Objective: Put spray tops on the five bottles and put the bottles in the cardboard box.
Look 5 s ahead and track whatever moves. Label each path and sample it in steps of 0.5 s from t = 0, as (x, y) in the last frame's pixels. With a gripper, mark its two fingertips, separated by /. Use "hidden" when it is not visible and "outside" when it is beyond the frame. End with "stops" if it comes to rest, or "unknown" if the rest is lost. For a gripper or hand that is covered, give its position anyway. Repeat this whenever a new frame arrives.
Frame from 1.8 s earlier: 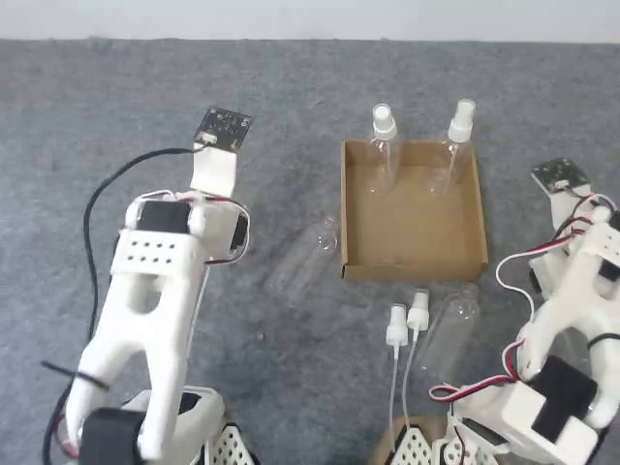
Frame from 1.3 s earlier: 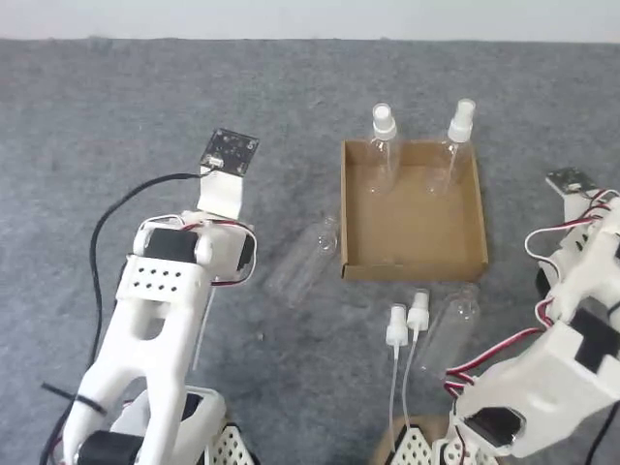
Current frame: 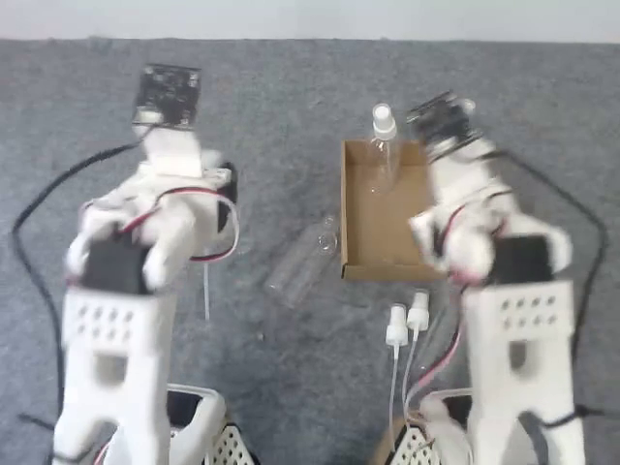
white spray top with tube: (206, 237) (170, 190) (191, 166) (223, 177) (169, 208) (145, 226) (122, 232) (127, 231) (132, 231) (154, 215) (182, 189)
clear plastic bottle: (448, 266) (312, 289) (304, 298) (304, 298) (303, 308) (304, 322) (323, 332) (323, 323) (320, 314) (311, 296) (304, 277)
left gripper: (199, 167)/(225, 165) (118, 141)/(161, 131) (143, 118)/(182, 106) (180, 127)/(215, 118) (126, 167)/(153, 156) (107, 185)/(132, 174) (78, 193)/(101, 178) (84, 193)/(108, 179) (88, 194)/(114, 179) (112, 168)/(142, 156) (140, 131)/(177, 122)
right gripper: (426, 238)/(470, 225) (267, 262)/(304, 237) (259, 274)/(295, 245) (259, 271)/(295, 243) (267, 288)/(298, 260) (286, 328)/(298, 289) (303, 349)/(314, 310) (305, 340)/(317, 302) (303, 331)/(317, 293) (288, 305)/(313, 270) (271, 278)/(307, 244)

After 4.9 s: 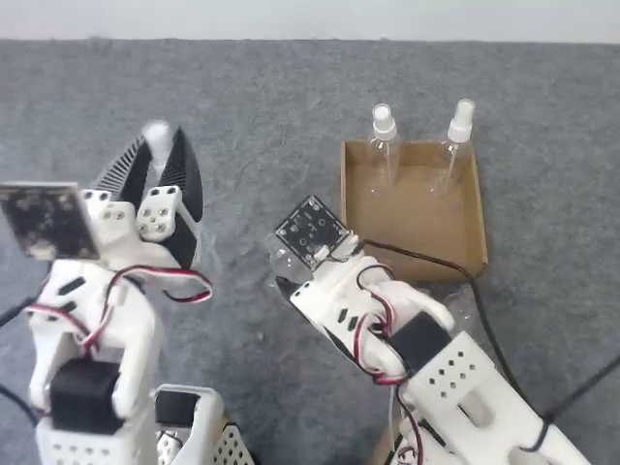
white spray top with tube: (183, 194) (175, 168) (221, 180) (186, 160) (224, 182) (252, 202) (266, 204) (280, 188) (294, 170) (289, 177) (285, 184)
clear plastic bottle: (308, 278) (286, 274) (285, 272) (285, 272) (286, 272) (294, 257) (295, 254) (303, 236) (312, 213) (305, 220) (298, 227)
left gripper: (143, 135)/(179, 126) (127, 115)/(168, 107) (191, 123)/(226, 118) (141, 104)/(177, 92) (197, 129)/(231, 121) (221, 153)/(256, 147) (239, 153)/(276, 154) (217, 175)/(253, 176) (185, 203)/(220, 202) (210, 212)/(245, 216) (235, 220)/(270, 229)
right gripper: (276, 277)/(312, 244) (252, 281)/(288, 245) (250, 280)/(285, 243) (250, 280)/(285, 243) (251, 279)/(286, 243) (256, 257)/(293, 225) (259, 253)/(295, 219) (269, 231)/(310, 203) (281, 204)/(327, 182) (273, 208)/(321, 184) (265, 212)/(314, 187)

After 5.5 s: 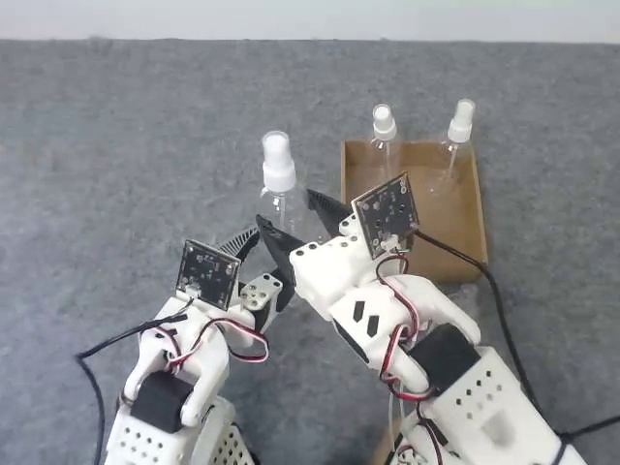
white spray top with tube: (281, 192) (277, 186) (277, 185) (279, 191) (290, 214) (305, 242) (327, 277) stops
clear plastic bottle: (291, 233) (288, 228) (289, 226) (289, 224) (286, 222) (279, 217) (267, 206) stops
left gripper: (260, 228)/(295, 242) (260, 227)/(294, 242) (260, 227)/(294, 242) (259, 227)/(294, 242) (258, 229)/(297, 240) (248, 228)/(288, 235) (223, 224)/(259, 226) (208, 223)/(244, 226) (247, 215)/(286, 227) (307, 265)/(327, 299) (324, 283)/(339, 322)
right gripper: (257, 215)/(307, 189) (254, 211)/(303, 185) (255, 211)/(303, 184) (255, 213)/(305, 182) (254, 222)/(319, 181) (261, 234)/(317, 199) (282, 252)/(292, 243) (334, 281)/(347, 272) (378, 289)/(389, 280) (462, 302)/(476, 297) (479, 316)/(493, 311)

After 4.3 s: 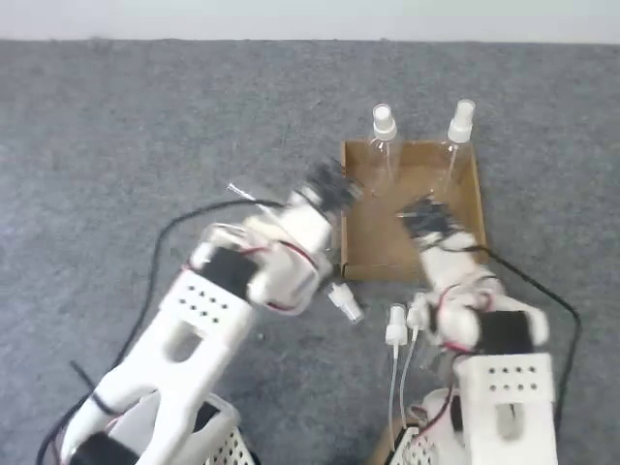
white spray top with tube: (327, 277) (327, 277) (325, 279) (317, 288) (322, 292) (325, 294) (311, 284) (232, 291) (106, 300) (94, 306) (95, 307)
clear plastic bottle: (267, 206) (268, 206) (263, 210) (233, 233) (220, 244) (215, 248) stops
clear plastic bottle: (449, 334) (449, 334) (449, 334) (449, 334) (449, 334) (449, 334) (449, 334) (449, 334) (449, 334) (450, 334) (463, 335)
left gripper: (295, 247)/(318, 273) (320, 283)/(338, 324) (327, 285)/(339, 319) (324, 289)/(330, 313) (326, 278)/(332, 311) (331, 281)/(334, 308) (325, 273)/(329, 291) (249, 265)/(257, 280) (109, 263)/(126, 270) (97, 270)/(114, 275) (98, 271)/(115, 276)
right gripper: (446, 289)/(459, 283) (479, 316)/(493, 311) (479, 316)/(493, 311) (479, 316)/(493, 311) (479, 316)/(493, 311) (479, 316)/(493, 311) (479, 316)/(493, 311) (478, 316)/(495, 311) (469, 313)/(504, 309) (446, 303)/(500, 307) (448, 316)/(491, 324)

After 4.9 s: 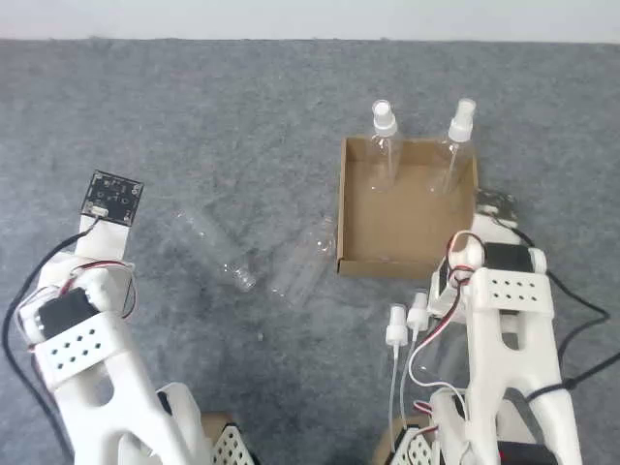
white spray top with tube: (94, 306) (97, 309) (100, 311) (132, 315) (143, 315) (143, 315) (143, 315) (141, 314) (143, 312) (158, 296) (170, 291)
clear plastic bottle: (455, 335) (492, 337) (528, 338) (542, 338) stops
left gripper: (97, 270)/(114, 275) (100, 274)/(118, 278) (104, 277)/(122, 282) (127, 288)/(145, 289) (116, 297)/(148, 297) (114, 280)/(149, 277) (121, 288)/(152, 286) (132, 286)/(151, 284) (136, 281)/(154, 282) (152, 250)/(171, 251) (169, 244)/(187, 246)
right gripper: (441, 316)/(484, 325) (476, 317)/(519, 324) (512, 317)/(553, 323) (520, 316)/(562, 306) (511, 314)/(556, 296) (509, 314)/(559, 294) (509, 314)/(560, 294) (508, 314)/(560, 294) (506, 316)/(560, 294) (516, 308)/(571, 291) (516, 322)/(570, 303)

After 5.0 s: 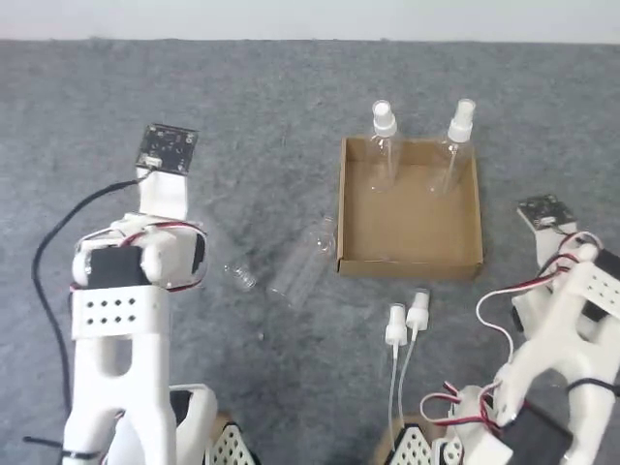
white spray top with tube: (170, 291) (174, 292) (169, 273) (172, 229) (212, 174) (224, 150) (246, 173) (265, 197) (276, 218) (284, 225) (287, 225)
clear plastic bottle: (542, 337) (542, 337) (535, 312) (393, 283) (329, 295) (310, 289) (304, 291) (299, 287) (302, 261) stops
left gripper: (169, 244)/(187, 246) (175, 245)/(193, 248) (172, 215)/(194, 218) (172, 157)/(194, 154) (186, 98)/(213, 95) (194, 75)/(224, 71) (220, 104)/(248, 100) (242, 135)/(268, 133) (248, 172)/(275, 174) (263, 187)/(293, 190) (227, 175)/(283, 182)
right gripper: (516, 322)/(570, 303) (512, 322)/(555, 305) (500, 286)/(542, 271) (356, 260)/(397, 237) (289, 272)/(327, 244) (273, 286)/(311, 254) (269, 290)/(307, 257) (266, 287)/(303, 253) (264, 264)/(299, 224) (266, 264)/(299, 221) (268, 256)/(301, 218)

